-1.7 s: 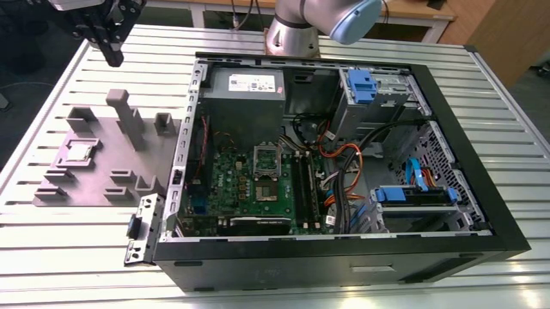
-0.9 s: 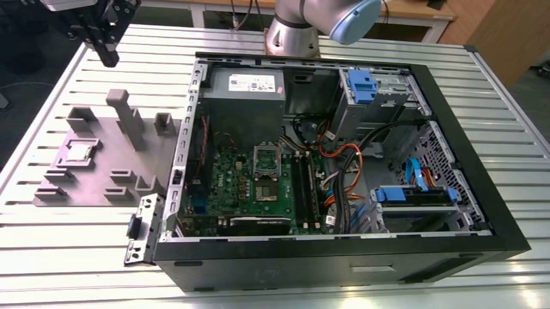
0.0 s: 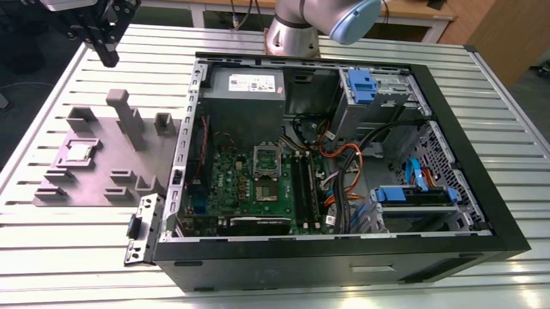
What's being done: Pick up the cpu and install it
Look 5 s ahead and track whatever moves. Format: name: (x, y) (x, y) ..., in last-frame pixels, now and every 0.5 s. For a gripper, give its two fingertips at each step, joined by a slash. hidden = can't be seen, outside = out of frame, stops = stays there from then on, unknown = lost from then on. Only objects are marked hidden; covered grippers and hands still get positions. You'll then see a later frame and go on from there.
gripper: (115, 69)/(115, 69) (112, 69)/(112, 69) (103, 69)/(103, 69) (101, 69)/(101, 68) (101, 68)/(100, 68) (99, 68)/(98, 68) (95, 68)/(94, 68) (87, 68)/(87, 68) (73, 68)/(73, 68) (62, 67)/(62, 67) (57, 67)/(57, 67)

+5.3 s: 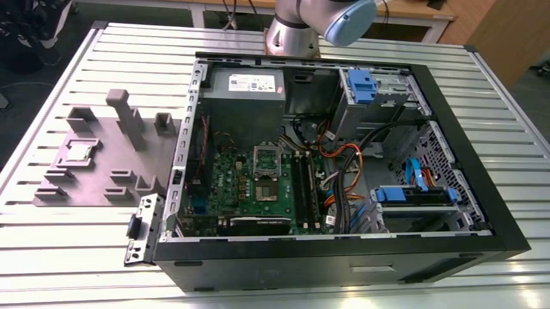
gripper: (57, 67)/(57, 67) (57, 67)/(57, 67) (49, 67)/(49, 67) (34, 68)/(34, 68) (21, 68)/(21, 68) (16, 69)/(16, 69) (15, 69)/(15, 69) (15, 69)/(15, 69) (22, 69)/(7, 69) (29, 69)/outside (31, 68)/outside

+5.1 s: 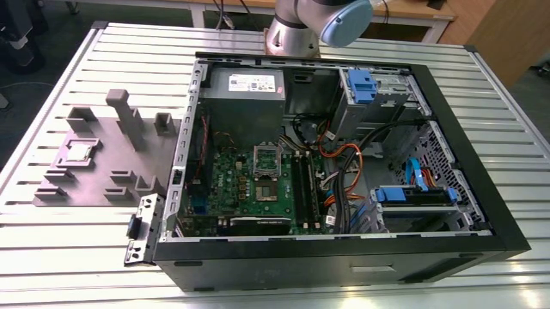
gripper: (31, 68)/outside (31, 69)/outside (32, 69)/outside (32, 70)/outside (34, 72)/outside (36, 75)/(1, 74) (38, 77)/(2, 76) (38, 78)/(3, 77) (38, 78)/(3, 77) (40, 80)/(5, 80) (43, 85)/(9, 84)

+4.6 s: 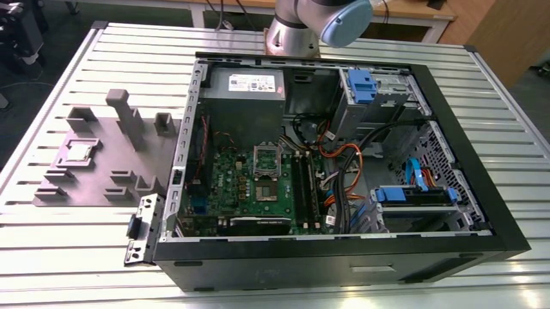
gripper: (40, 81)/(5, 80) (44, 86)/(9, 86) (46, 92)/(12, 91) (49, 96)/(15, 96) (50, 97)/(16, 98) (50, 97)/(16, 98) (51, 97)/(16, 99) (53, 101)/(19, 103) (57, 105)/(23, 107) (60, 109)/(27, 111) (62, 112)/(29, 114)

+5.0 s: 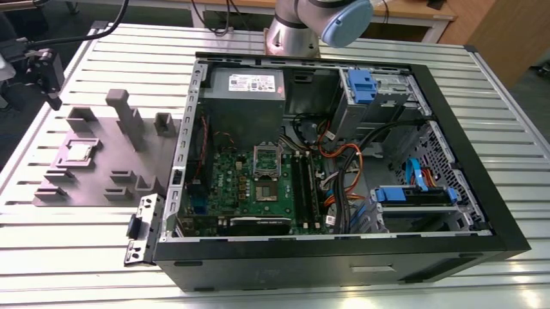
gripper: (62, 112)/(29, 114) (62, 113)/(30, 115) (63, 113)/(30, 115) (63, 114)/(31, 115) (63, 114)/(31, 115) (64, 115)/(32, 116) (66, 120)/(35, 121) (73, 125)/(42, 126) (78, 128)/(48, 130) (81, 132)/(50, 134) (83, 135)/(53, 137)

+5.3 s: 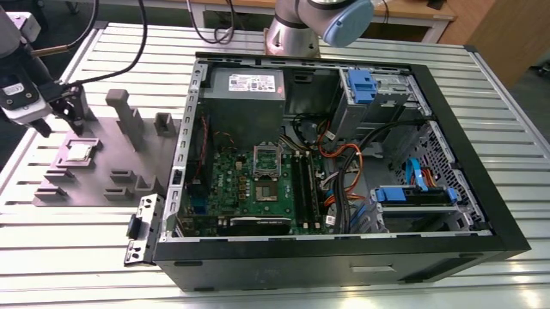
gripper: (85, 137)/(55, 139) (87, 140)/(58, 142) (87, 140)/(58, 143) (90, 143)/(61, 145) (92, 146)/(64, 148) (94, 149)/(66, 151) (96, 151)/(69, 153) stops

